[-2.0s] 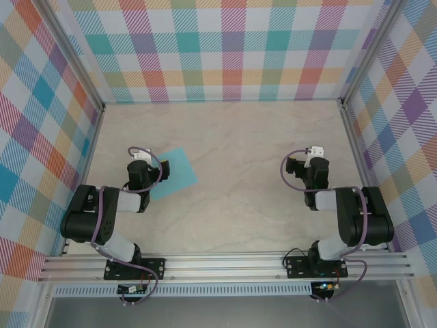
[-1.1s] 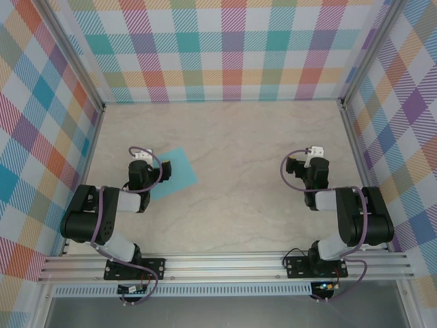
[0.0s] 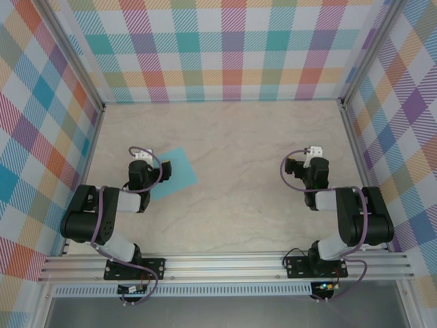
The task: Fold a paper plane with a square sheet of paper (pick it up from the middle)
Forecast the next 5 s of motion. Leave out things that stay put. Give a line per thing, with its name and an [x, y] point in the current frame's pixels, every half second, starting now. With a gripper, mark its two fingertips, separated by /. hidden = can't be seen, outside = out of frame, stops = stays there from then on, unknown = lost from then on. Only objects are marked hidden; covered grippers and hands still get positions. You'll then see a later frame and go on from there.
light blue paper sheet: [169, 173] [169, 173] [169, 173] [169, 173] [169, 173] [169, 174] [197, 177] [208, 179] [208, 179] [216, 181] [236, 187]
robot's left gripper: [142, 163]/[165, 162] [140, 158]/[164, 158] [146, 140]/[168, 139] [161, 153]/[178, 144] [170, 156]/[184, 145] [171, 166]/[185, 156] [205, 169]/[220, 162] [190, 165]/[211, 159] [151, 185]/[172, 176] [151, 189]/[171, 179] [163, 193]/[181, 185]
robot's right gripper: [291, 158]/[314, 159] [286, 158]/[309, 157] [292, 152]/[313, 158] [280, 166]/[295, 175] [269, 168]/[283, 177] [266, 169]/[280, 180] [268, 173]/[284, 185] [245, 171]/[262, 178] [208, 173]/[222, 177] [210, 181]/[224, 184] [236, 190]/[251, 192]

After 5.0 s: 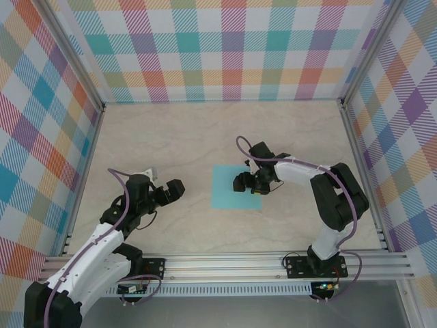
robot's left gripper: [163, 193]/[182, 185] [171, 194]/[190, 186] [175, 188]/[194, 181] stops
robot's right gripper: [236, 190]/[251, 192] [231, 179]/[254, 181] [225, 183]/[248, 184] [226, 186]/[248, 188] [228, 187]/[246, 188] [227, 186]/[249, 186] [224, 181]/[247, 181] [225, 181]/[243, 181] [224, 175]/[248, 175] [225, 177]/[246, 177] [223, 175]/[244, 173]

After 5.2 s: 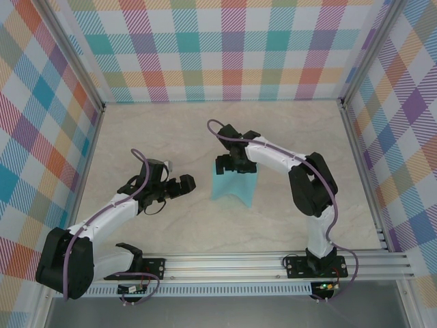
light blue paper sheet: [234, 181] [234, 185] [236, 186] [236, 187] [234, 187] [233, 187] [232, 188] stops
robot's left gripper: [174, 191]/[193, 184] [174, 191]/[193, 184] [174, 191]/[193, 184] [174, 191]/[193, 184] [174, 191]/[193, 184] [173, 191]/[192, 184] [173, 191]/[192, 184] [177, 192]/[196, 185] [186, 198]/[205, 192] stops
robot's right gripper: [222, 172]/[245, 170] [231, 197]/[251, 195] [225, 182]/[248, 180] [225, 181]/[248, 181] [226, 182]/[243, 182] [232, 177]/[240, 177] [227, 172]/[234, 173] [236, 182]/[243, 186] [239, 185]/[250, 190] [239, 185]/[251, 190] [237, 184]/[247, 189]

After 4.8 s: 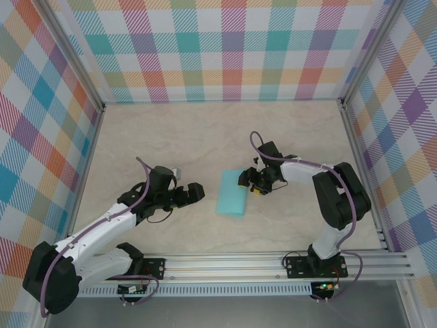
light blue paper sheet: [233, 192] [229, 190] [232, 192] [234, 191] [237, 191] [239, 193] [238, 191] [230, 180] [228, 180] [231, 183] [231, 185]
robot's left gripper: [184, 200]/[203, 193] [186, 201]/[205, 194] [207, 189]/[220, 183] [222, 193]/[229, 191] [225, 190]/[232, 188] [226, 190]/[232, 188] [220, 186]/[228, 183] [192, 176]/[202, 173] [199, 180]/[209, 176] [205, 183]/[214, 178] [205, 181]/[213, 177]
robot's right gripper: [240, 185]/[250, 190] [234, 182]/[244, 189] [238, 184]/[248, 190] [238, 180]/[249, 187] [235, 183]/[248, 190] [238, 186]/[253, 194] [237, 185]/[245, 190] [228, 171]/[234, 176] [227, 175]/[235, 181] [230, 177]/[242, 184] [231, 178]/[244, 184]

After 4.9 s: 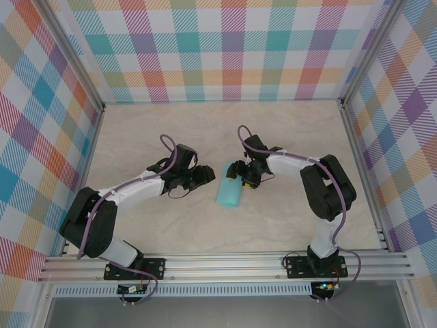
robot's left gripper: [204, 181]/[213, 177] [205, 181]/[213, 177] [205, 181]/[213, 177] [215, 184]/[220, 181] [223, 187]/[227, 185] [224, 186]/[229, 184] [224, 189]/[228, 186] [224, 189]/[228, 187] [215, 179]/[221, 176] [207, 179]/[214, 176] [207, 179]/[214, 176]
robot's right gripper: [230, 178]/[243, 184] [235, 180]/[249, 185] [233, 179]/[250, 185] [233, 178]/[250, 185] [232, 178]/[250, 186] [233, 178]/[250, 186] [230, 176]/[247, 184] [235, 181]/[246, 186] stops

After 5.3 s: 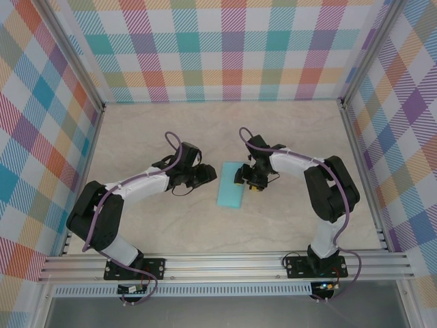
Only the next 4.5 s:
robot's left gripper: [207, 180]/[215, 177] [208, 180]/[215, 177] [208, 181]/[215, 177] [208, 181]/[215, 177] [208, 181]/[215, 178] [207, 181]/[214, 178] [199, 176]/[206, 172] [207, 179]/[213, 176] [215, 177]/[221, 175] [227, 177]/[227, 177]

